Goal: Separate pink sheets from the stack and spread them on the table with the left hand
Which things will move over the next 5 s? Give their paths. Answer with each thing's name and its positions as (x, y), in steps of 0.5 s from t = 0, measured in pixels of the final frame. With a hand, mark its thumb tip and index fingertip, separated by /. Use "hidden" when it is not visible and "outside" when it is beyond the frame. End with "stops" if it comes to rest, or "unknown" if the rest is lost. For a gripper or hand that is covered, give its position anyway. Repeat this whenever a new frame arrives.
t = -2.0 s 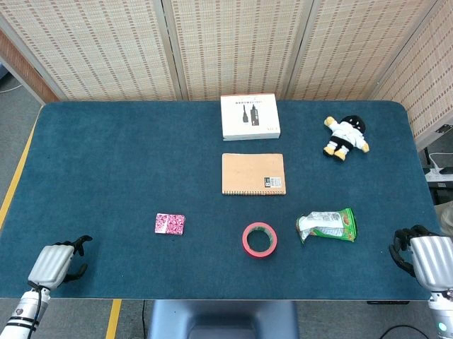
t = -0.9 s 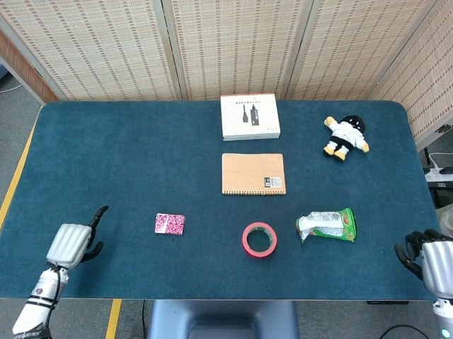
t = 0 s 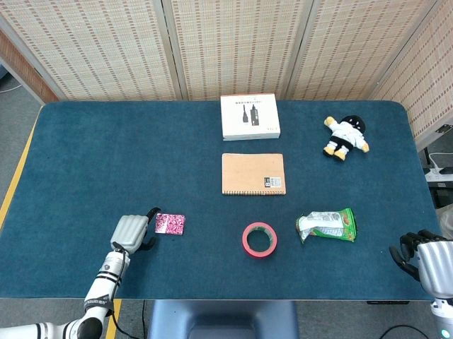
pink patterned sheet: (170, 224) (170, 224) (170, 224) (170, 224) (170, 224) (171, 225) (172, 224) (172, 224) (173, 225) (164, 224) (141, 222)
left robot hand: (154, 239)/(160, 210) (159, 237)/(160, 209) (167, 236)/(168, 209) (168, 235)/(168, 211) (169, 235)/(168, 213) (171, 237)/(171, 213) (173, 236)/(173, 211) (173, 236)/(173, 212) (173, 237)/(173, 214) (164, 236)/(164, 213) (139, 233)/(142, 210)

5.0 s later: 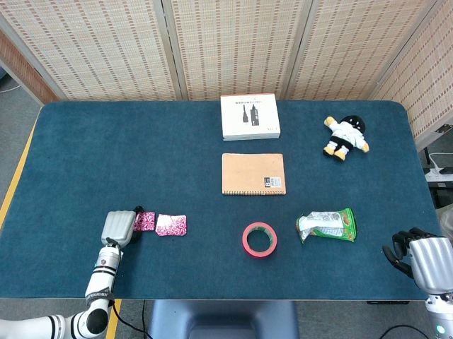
pink patterned sheet: (141, 222) (127, 217) stops
pink patterned sheet: (171, 225) (171, 225) (171, 225) (171, 225) (171, 225) (171, 225) (171, 225) (171, 226) (171, 227) (161, 227) (136, 233)
left robot hand: (139, 233)/(142, 210) (128, 229)/(129, 206) (126, 228)/(129, 196) (147, 233)/(152, 201) (165, 239)/(170, 208) (171, 238)/(175, 211) (173, 237)/(175, 212) (173, 237)/(175, 214) (173, 238)/(174, 215) (162, 239)/(165, 214) (137, 245)/(140, 220)

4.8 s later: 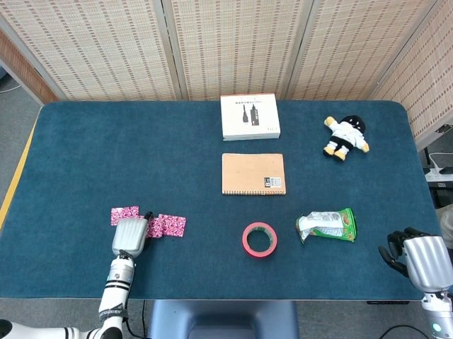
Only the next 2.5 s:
pink patterned sheet: (148, 228) (118, 242) (121, 243) stops
left robot hand: (149, 239)/(151, 214) (119, 254)/(122, 230) (122, 255)/(125, 231) (126, 256)/(128, 232) (117, 249)/(120, 225) (81, 244)/(84, 217)

